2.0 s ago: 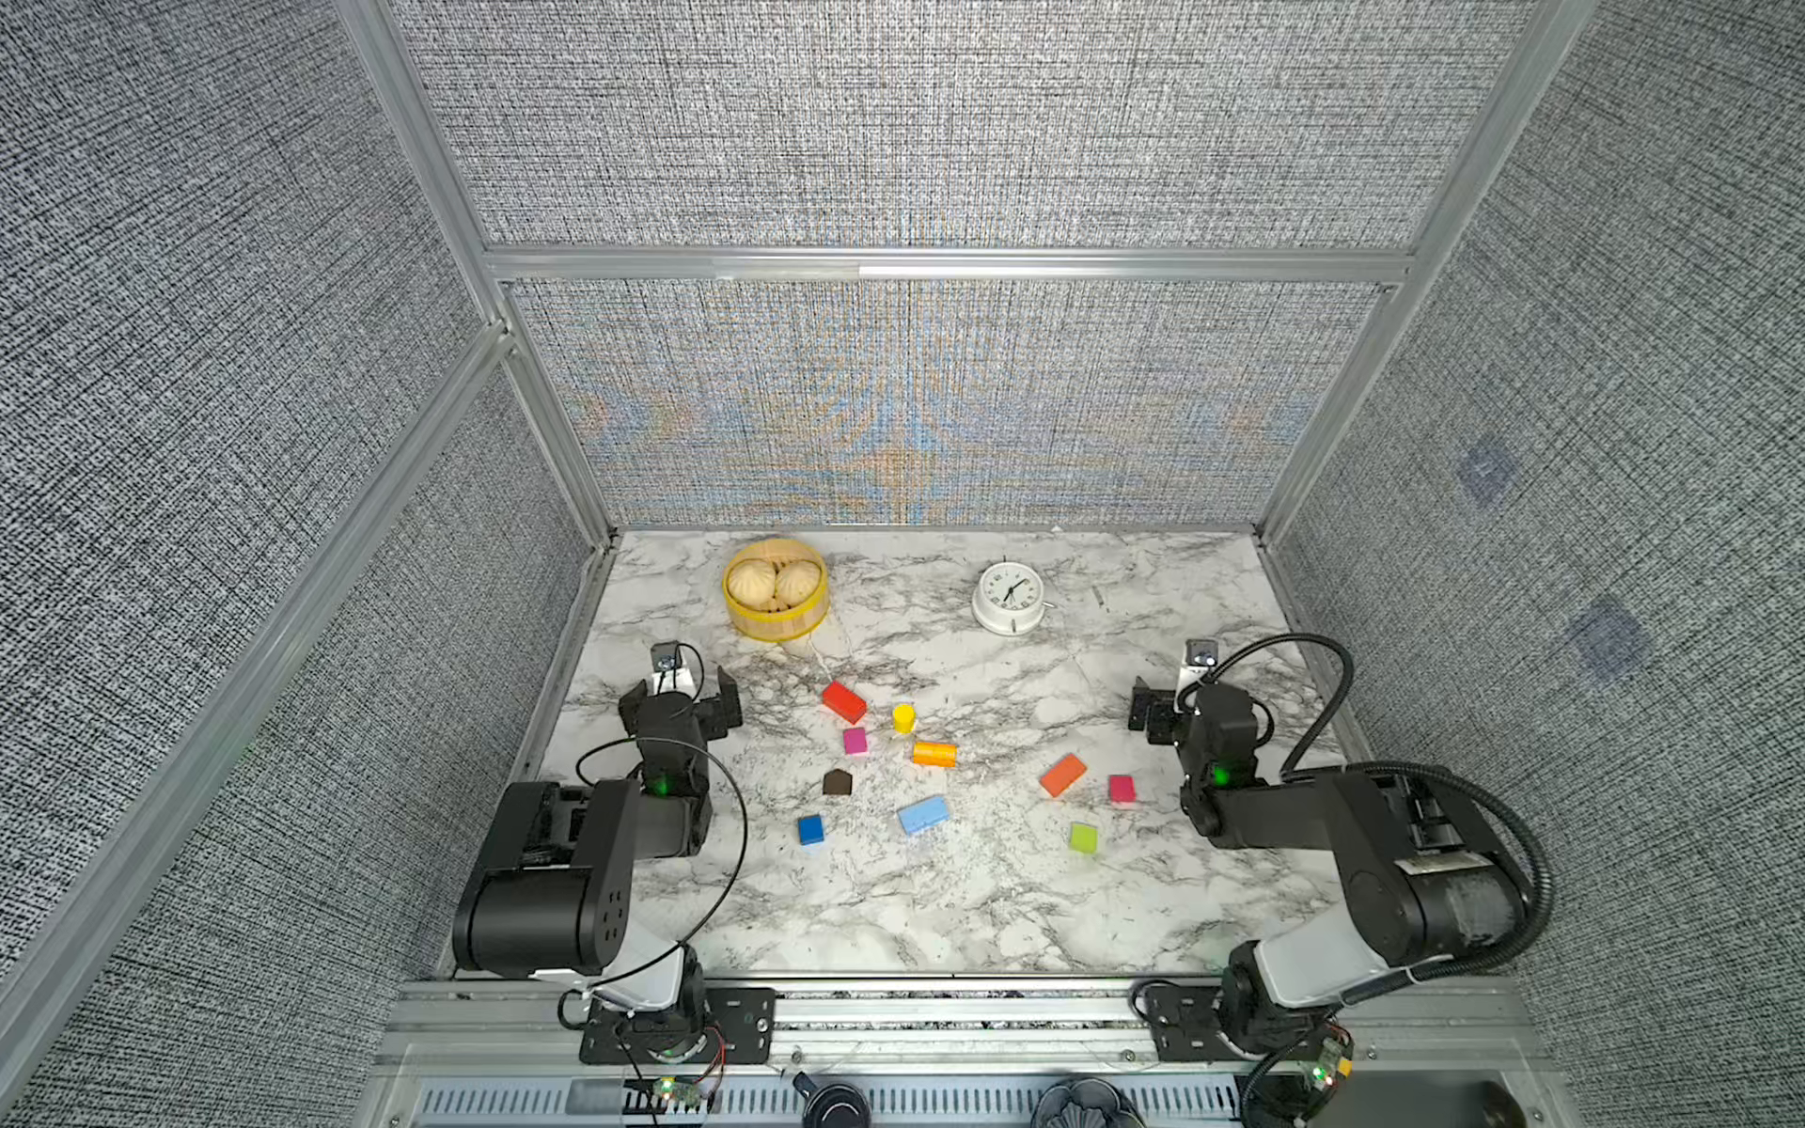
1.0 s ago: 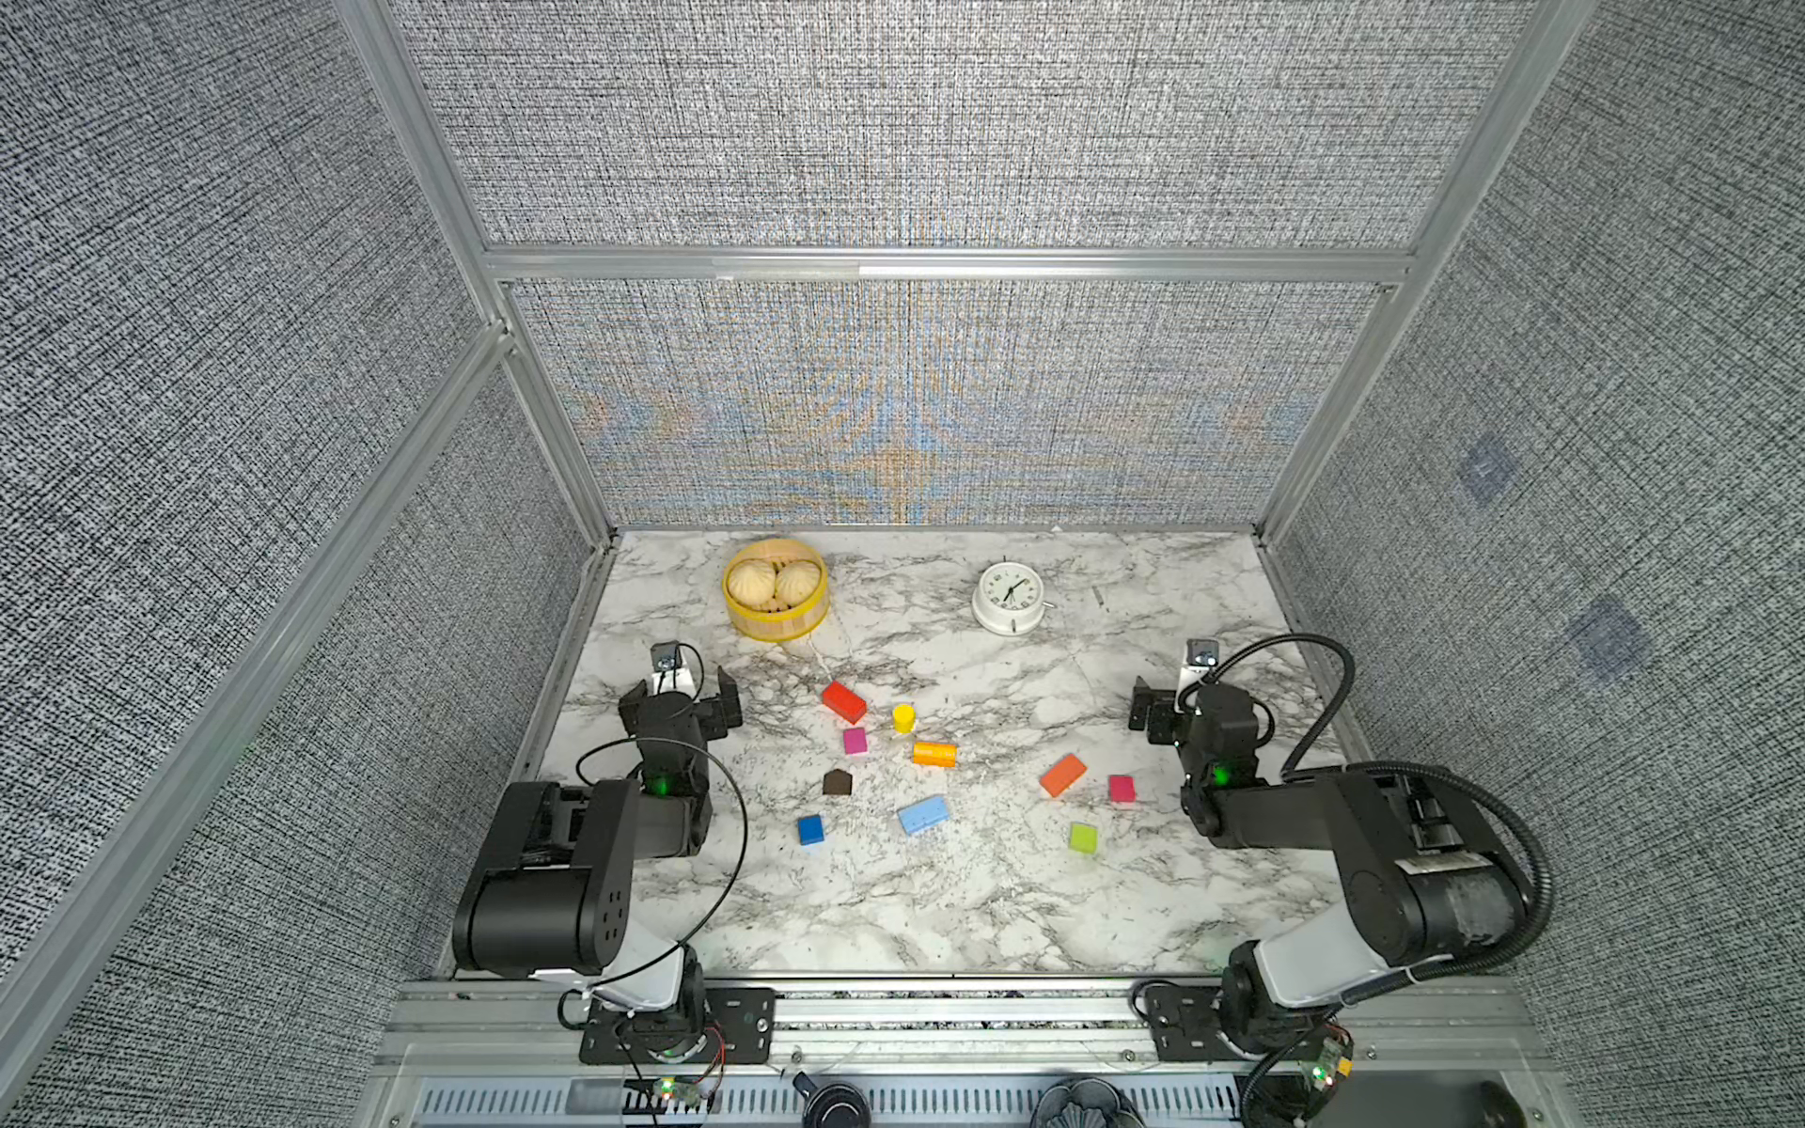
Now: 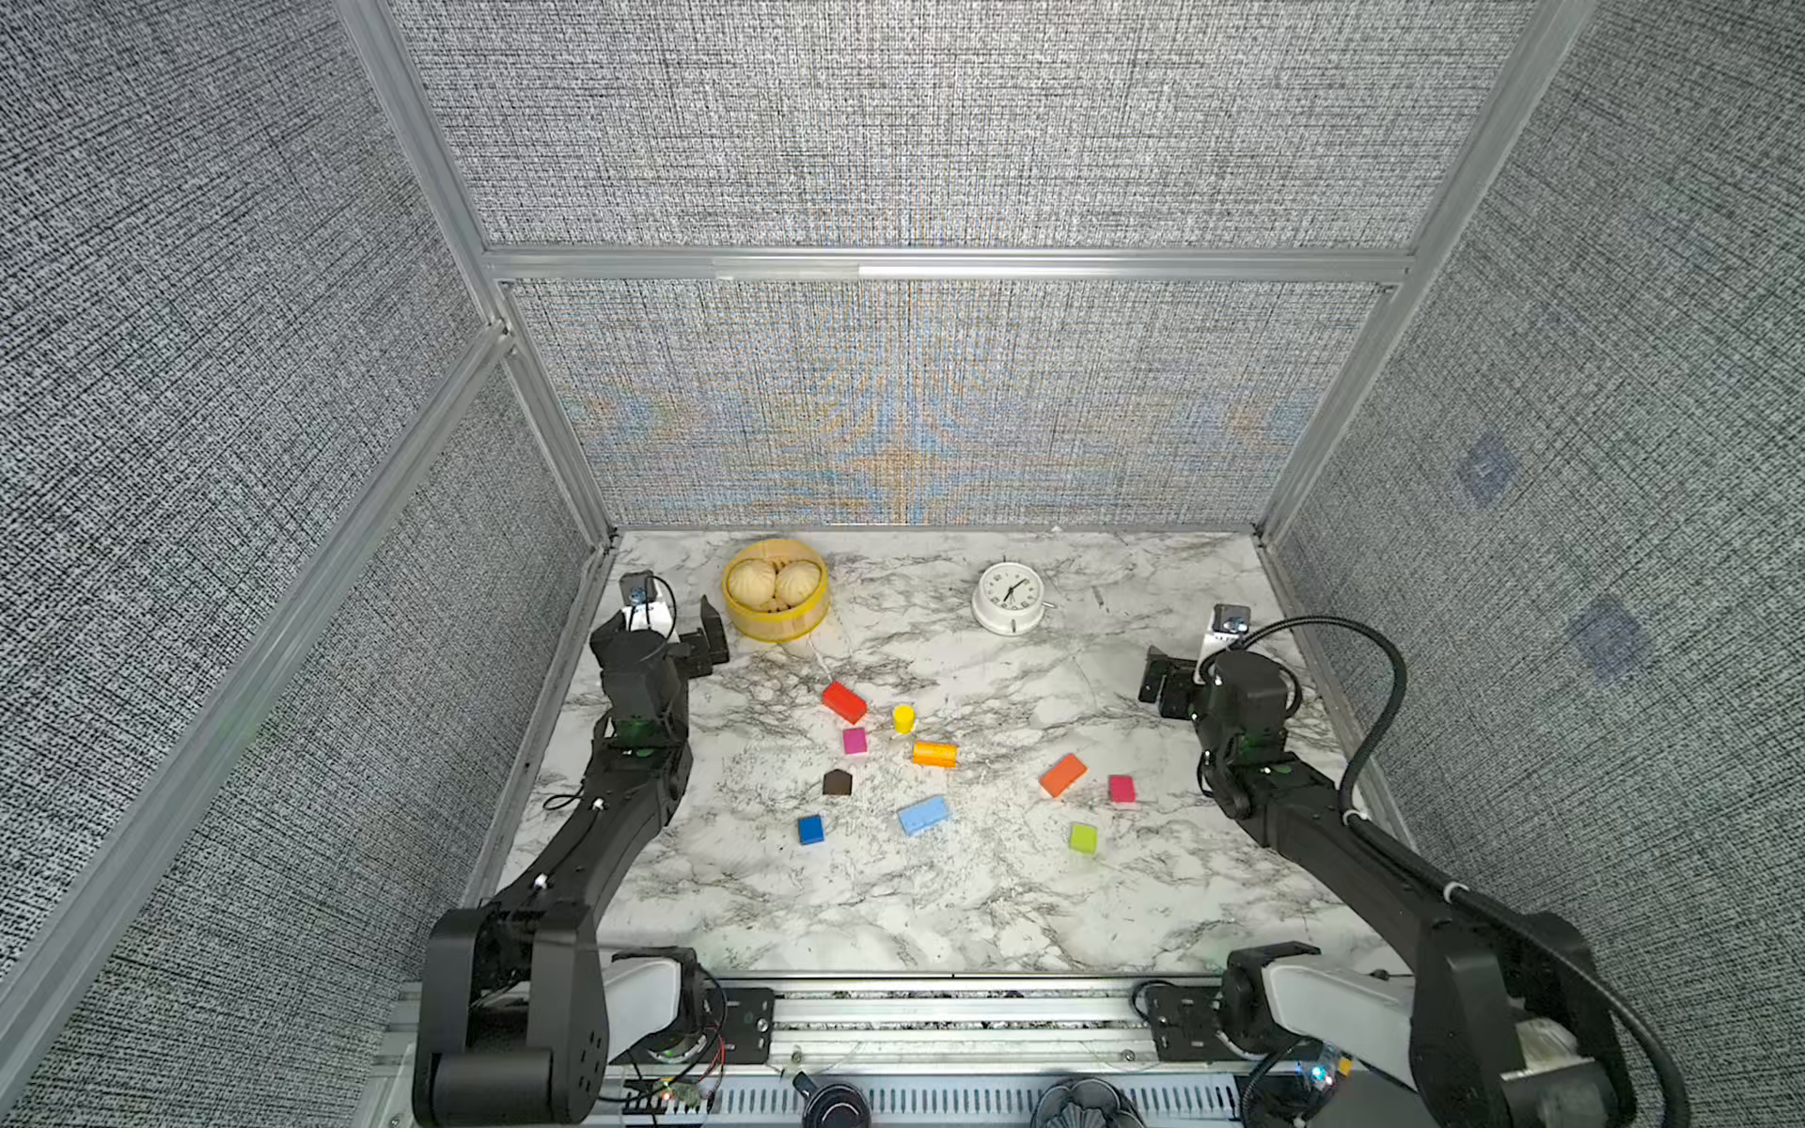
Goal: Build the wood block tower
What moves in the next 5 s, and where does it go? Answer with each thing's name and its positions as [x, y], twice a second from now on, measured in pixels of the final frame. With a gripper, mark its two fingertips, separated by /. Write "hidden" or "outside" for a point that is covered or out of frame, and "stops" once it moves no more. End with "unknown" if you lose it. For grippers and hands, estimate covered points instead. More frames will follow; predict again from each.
orange cylindrical block: [934, 753] [934, 753] [934, 753] [934, 753] [934, 753] [934, 753] [933, 754] [931, 755] [937, 750] [957, 712] [964, 684]
robot's left gripper: [626, 614]/[704, 601] [736, 610]/[811, 619] [791, 684]/[861, 696] [794, 698]/[860, 701] [785, 703]/[845, 692] [764, 700]/[827, 680] [768, 693]/[826, 670] [768, 694]/[825, 670] [768, 695]/[824, 670] [818, 682]/[858, 667] [891, 674]/[926, 666]
robot's right gripper: [1153, 649]/[1227, 658] [1136, 671]/[1205, 676] [1077, 716]/[1138, 713] [1005, 721]/[1038, 710] [941, 748]/[966, 723] [937, 754]/[955, 728] [937, 767]/[952, 737] [940, 770]/[949, 749] [947, 763]/[952, 752] [960, 727]/[970, 718] [959, 695]/[971, 691]

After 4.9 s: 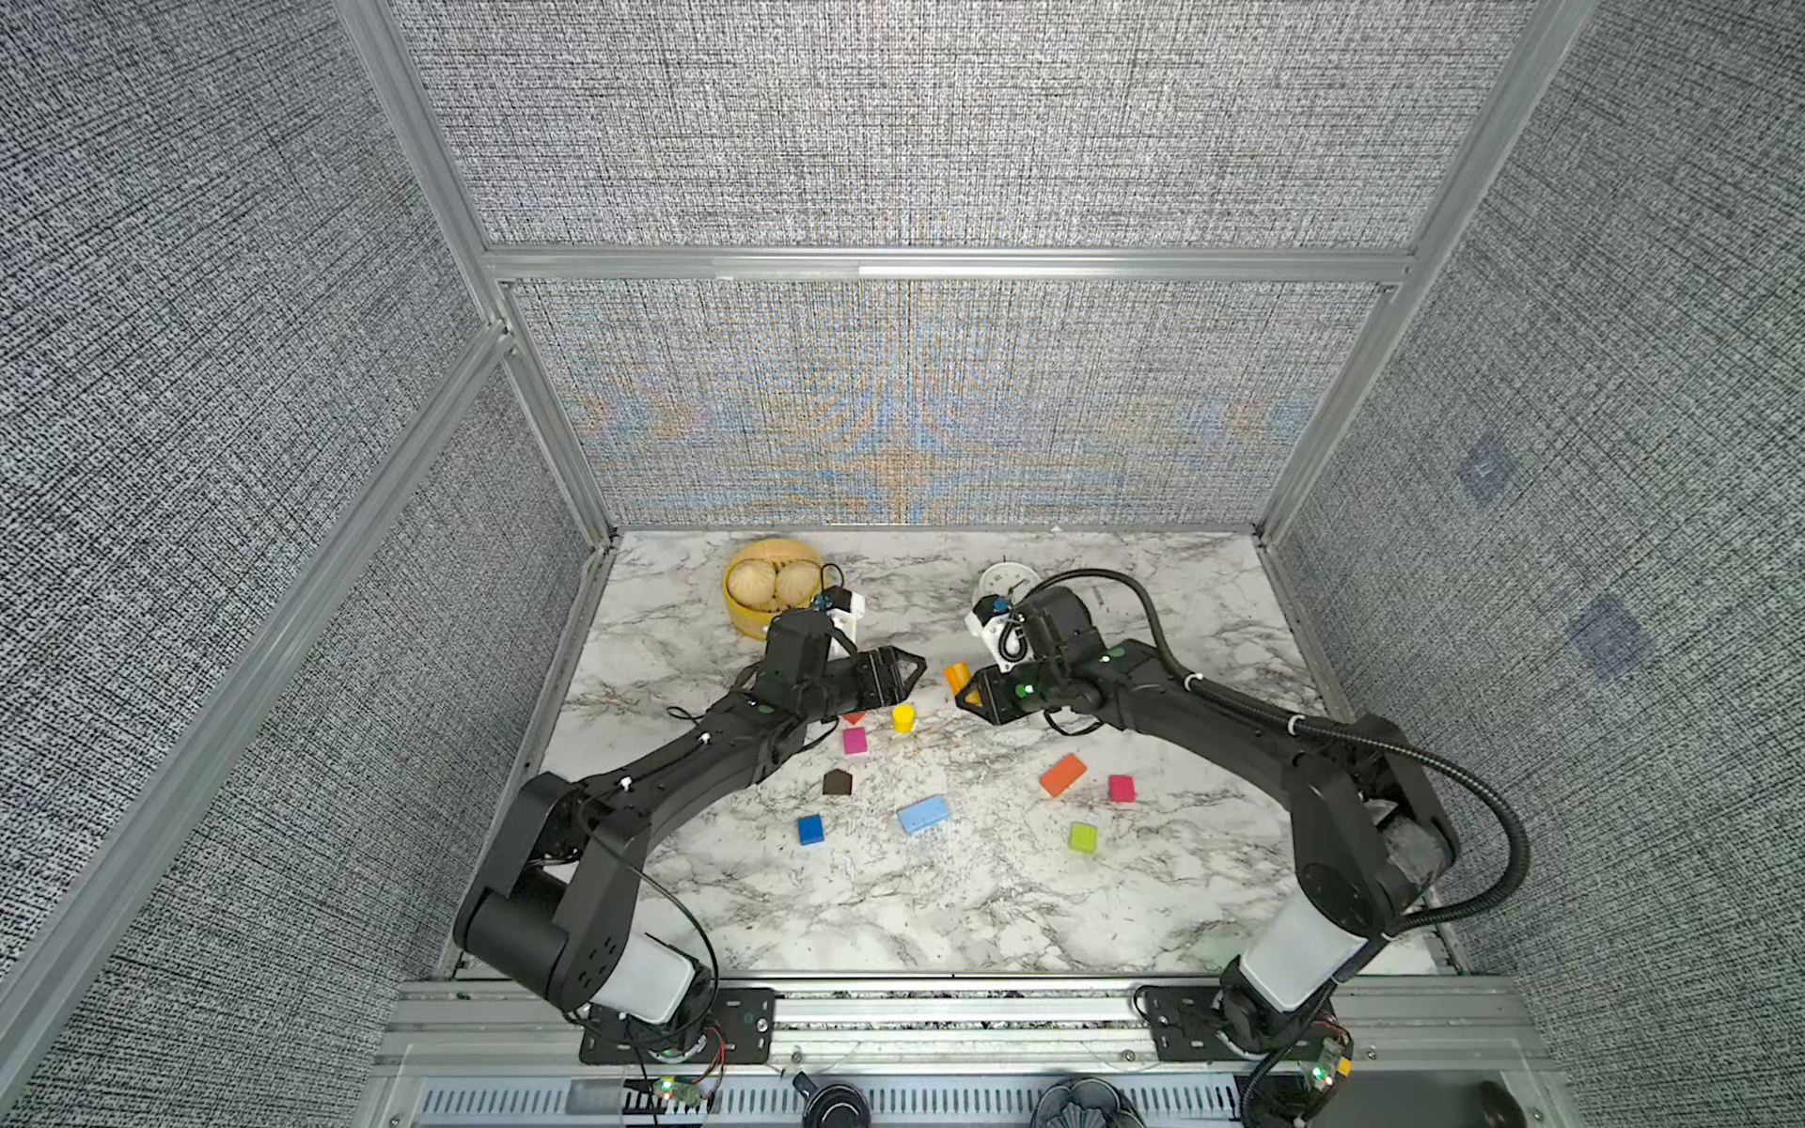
robot's left gripper: [887, 672]/[923, 664] [923, 667]/[952, 662] [938, 665]/[956, 661] [947, 664]/[954, 663] [947, 658]/[955, 657] [944, 668]/[953, 667] [955, 680]/[965, 680] [945, 690]/[955, 691] [927, 695]/[964, 697] [897, 677]/[961, 685] [885, 764]/[939, 788]
robot's right gripper: [960, 700]/[972, 696] [948, 681]/[959, 679] [945, 685]/[956, 684] [944, 686]/[955, 685] [951, 682]/[968, 680] [1027, 686]/[1048, 691] [1072, 691]/[1093, 702] stops

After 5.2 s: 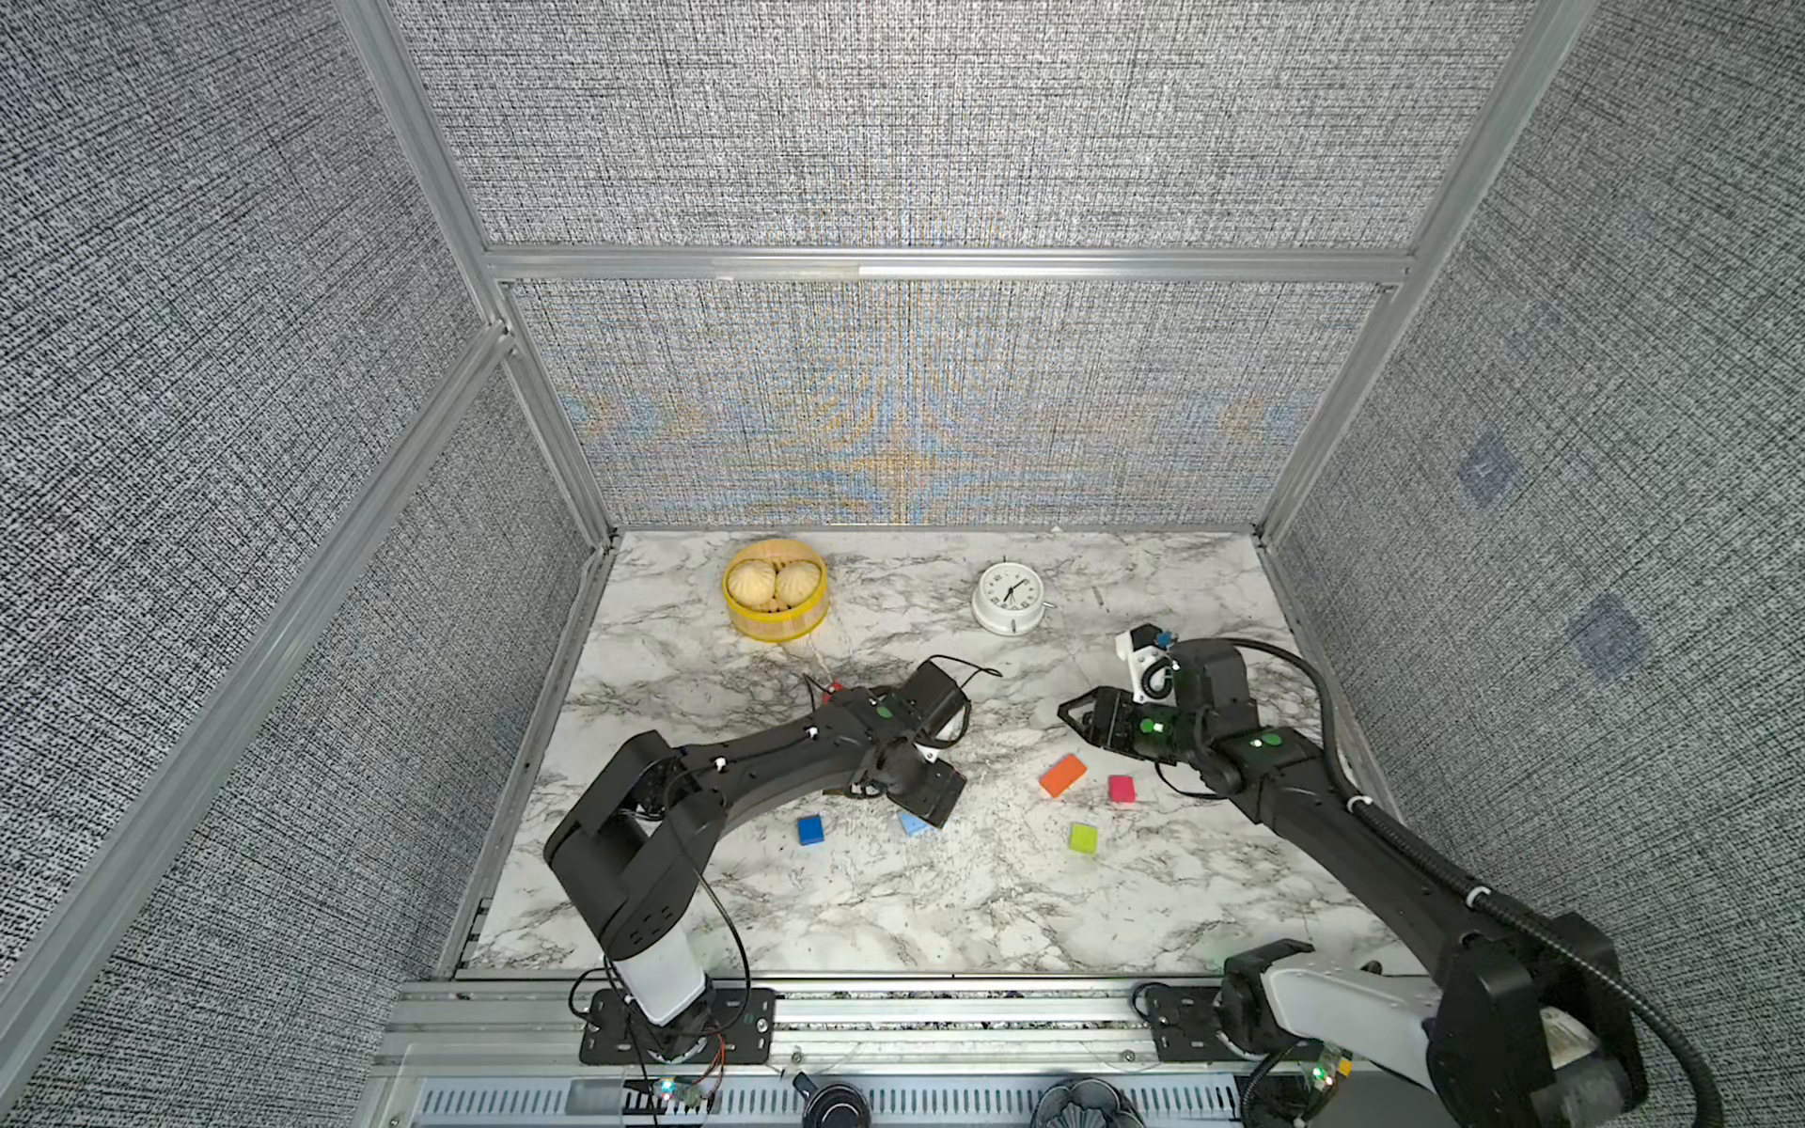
light blue rectangular block: [922, 815] hidden hidden hidden hidden [987, 719] [986, 713] [985, 702] [988, 699] stops
robot's left gripper: [898, 778]/[949, 808] [908, 802]/[946, 828] [911, 811]/[940, 831] [905, 824]/[930, 839] [913, 826]/[929, 835] [950, 768]/[966, 774] [986, 726]/[1001, 729] [984, 718]/[998, 719] [988, 713]/[1001, 713] [987, 710]/[1001, 710] [947, 700]/[1002, 704]
robot's right gripper: [1059, 710]/[1082, 718] [1055, 721]/[1078, 729] [1051, 725]/[1074, 734] [1048, 726]/[1071, 734] [1043, 726]/[1070, 737] [1029, 721]/[1054, 734] [1004, 709]/[1025, 719] [999, 686]/[1022, 697] [995, 689]/[1009, 695] [996, 685]/[998, 685] [995, 675]/[1001, 677]

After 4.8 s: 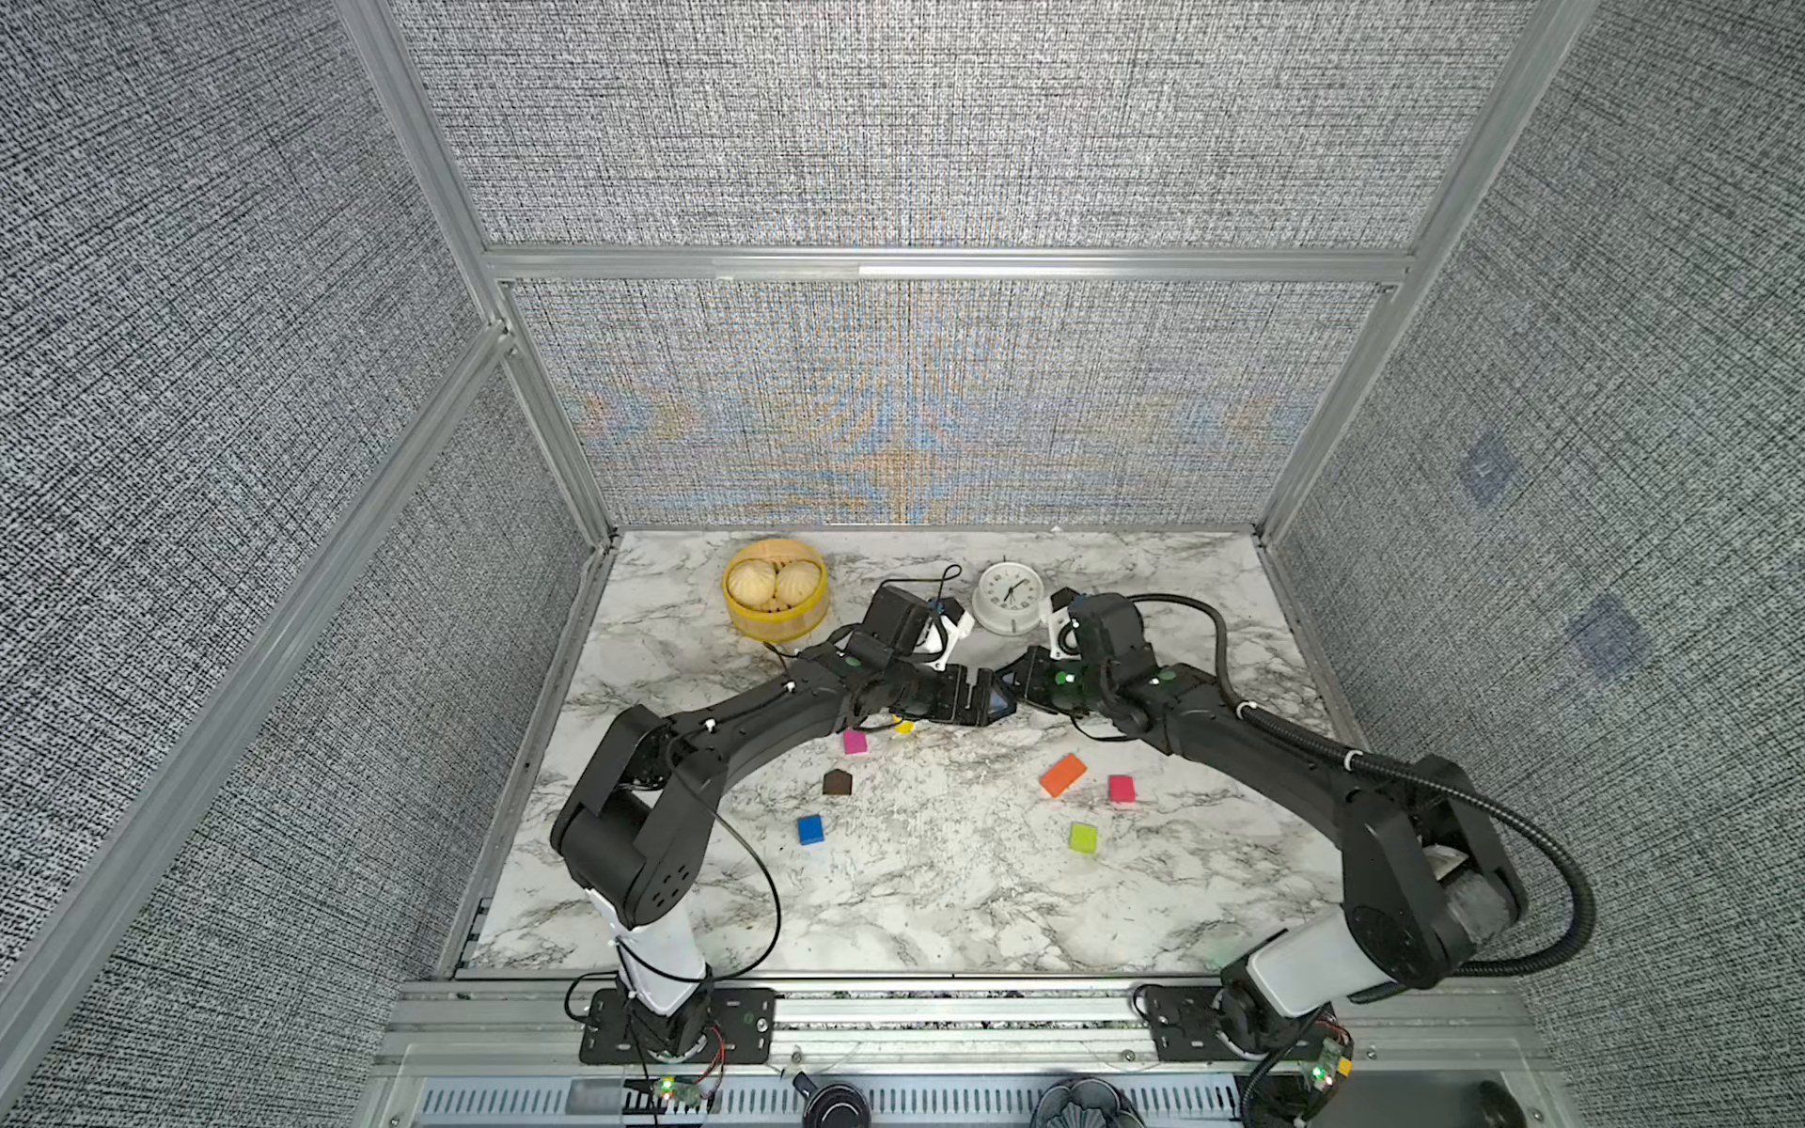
robot's left gripper: [960, 704]/[1014, 708] [894, 699]/[956, 702] [831, 716]/[898, 712] [772, 730]/[841, 714] stops
robot's right gripper: [996, 678]/[1001, 680] [1001, 674]/[1007, 675] [986, 684]/[993, 685] [969, 689]/[976, 690] [968, 696]/[975, 696] [970, 695]/[977, 695] [970, 691]/[979, 692] [965, 692]/[986, 694] [968, 692]/[978, 693] [960, 686]/[984, 688] [959, 661]/[984, 659]

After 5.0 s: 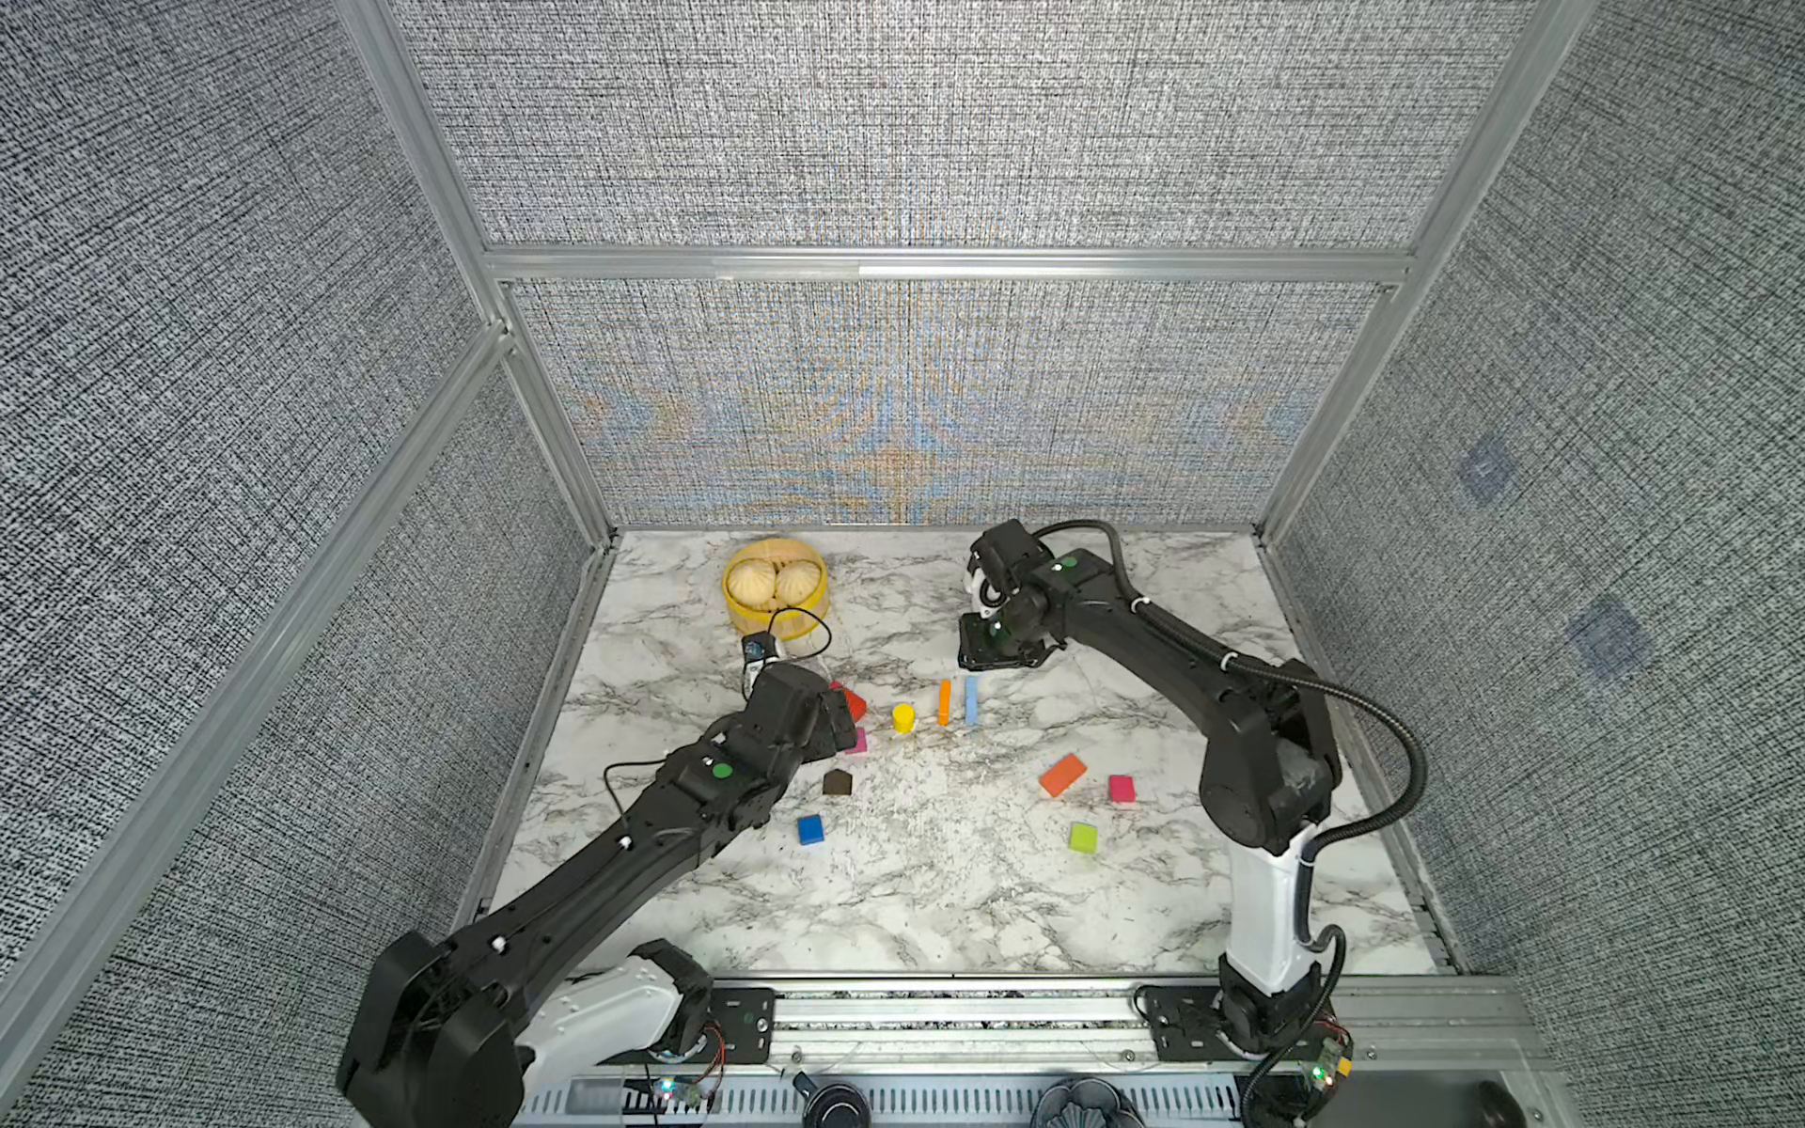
red rectangular block: [843, 699] [843, 699] [843, 699] [843, 699] [844, 700] [845, 702] [846, 704] [847, 704] [851, 701] [882, 737] [922, 788]
robot's left gripper: [767, 719]/[840, 702] [735, 735]/[814, 715] [715, 774]/[778, 730] [696, 773]/[747, 721] [696, 769]/[746, 720] [707, 767]/[754, 718] [707, 767]/[754, 718] [706, 766]/[753, 717] [709, 766]/[755, 717] [717, 755]/[764, 708] [724, 748]/[772, 705]
robot's right gripper: [960, 662]/[985, 660] [915, 671]/[942, 660] [858, 676]/[885, 659] [830, 679]/[858, 659] [827, 694]/[852, 676] [834, 695]/[848, 685] [835, 695]/[849, 685] [838, 706]/[854, 693] [843, 697]/[854, 687] [886, 736]/[894, 723] [919, 789]/[924, 774]

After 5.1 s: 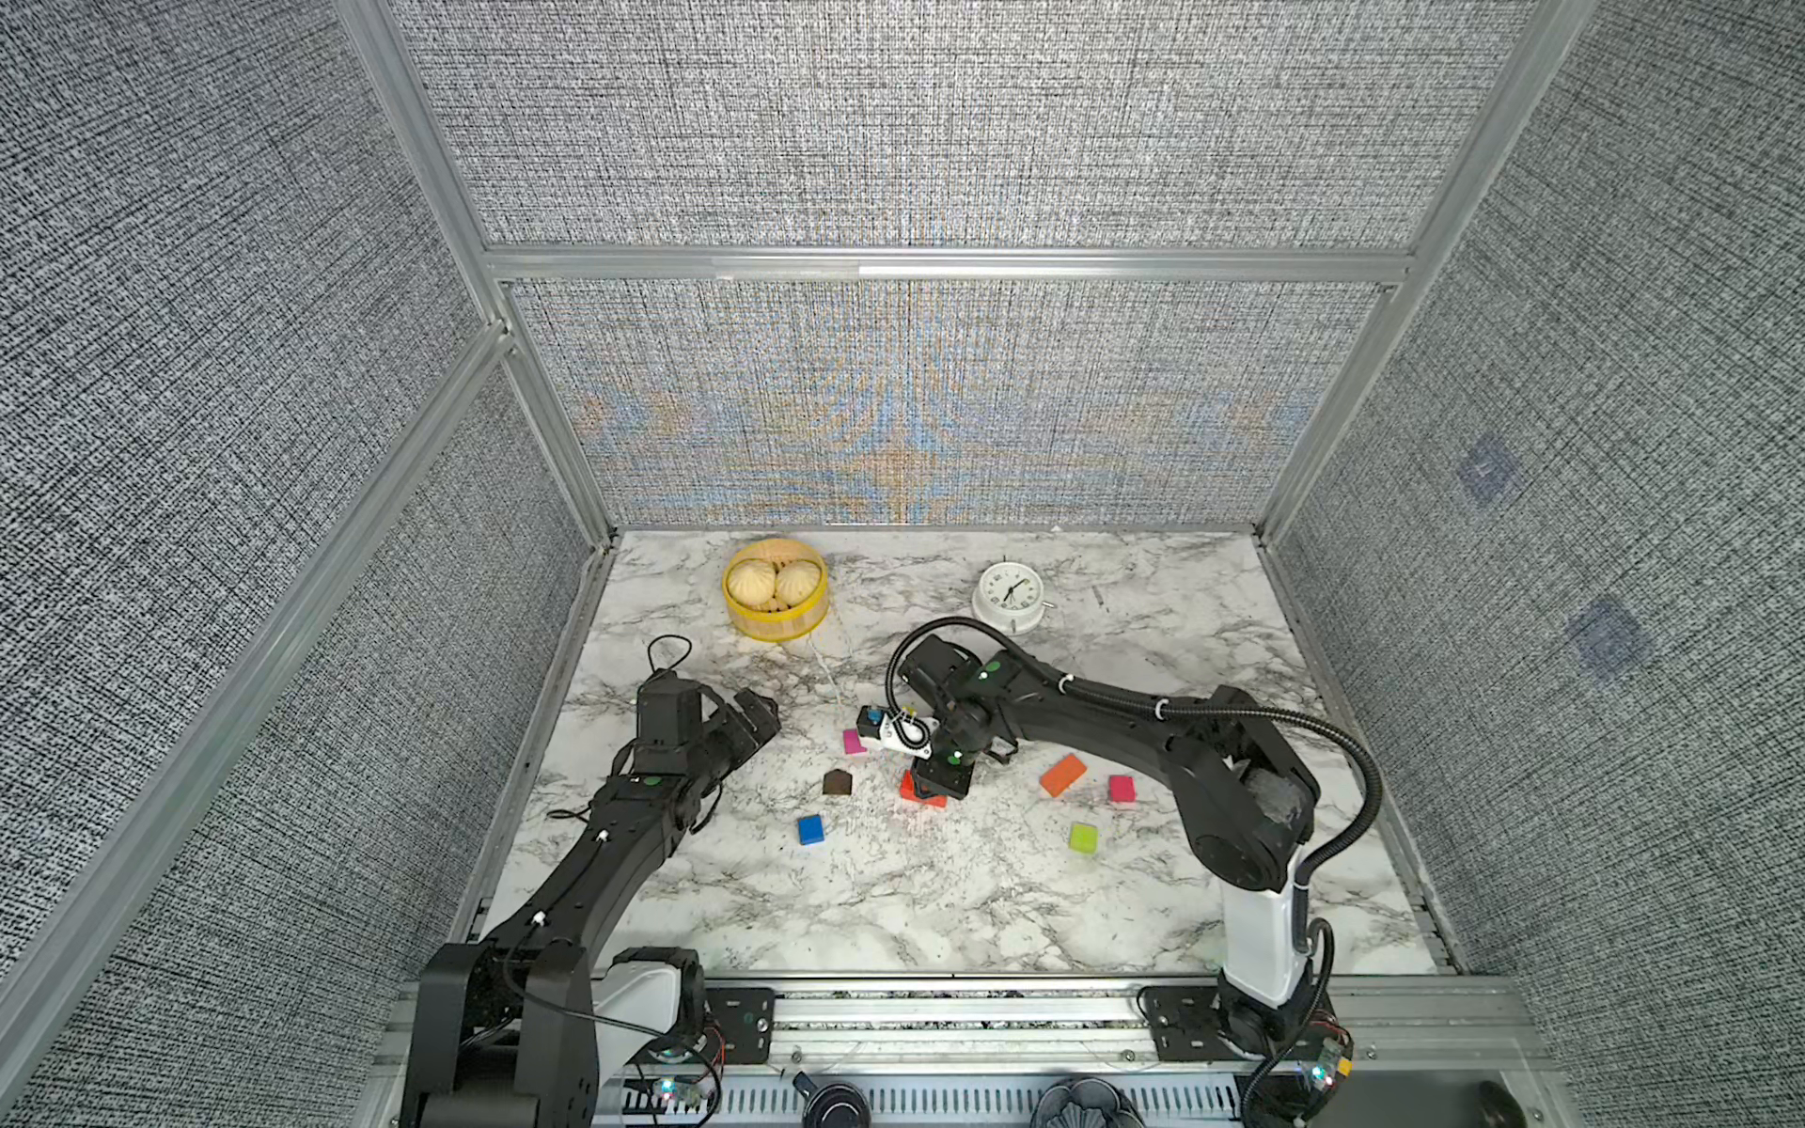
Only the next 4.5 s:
red rectangular block: [922, 790] [924, 790] [928, 784] [928, 784] [928, 784] [928, 784] [928, 784] [928, 784] [933, 770] [940, 753]
robot's left gripper: [726, 749]/[774, 706] [736, 739]/[784, 699] [738, 737]/[789, 699] [799, 710]/[862, 698] [854, 637]/[910, 675] [903, 692]/[932, 756] [930, 739]/[941, 794] [923, 759]/[931, 801] [926, 769]/[930, 789] [934, 748]/[937, 766]
robot's right gripper: [920, 792]/[924, 777] [923, 801]/[931, 770] [937, 792]/[946, 759] [962, 762]/[979, 731] [1021, 714]/[1063, 697] [1066, 700]/[1115, 716] [1074, 697]/[1119, 717] [1069, 699]/[1113, 718] stops

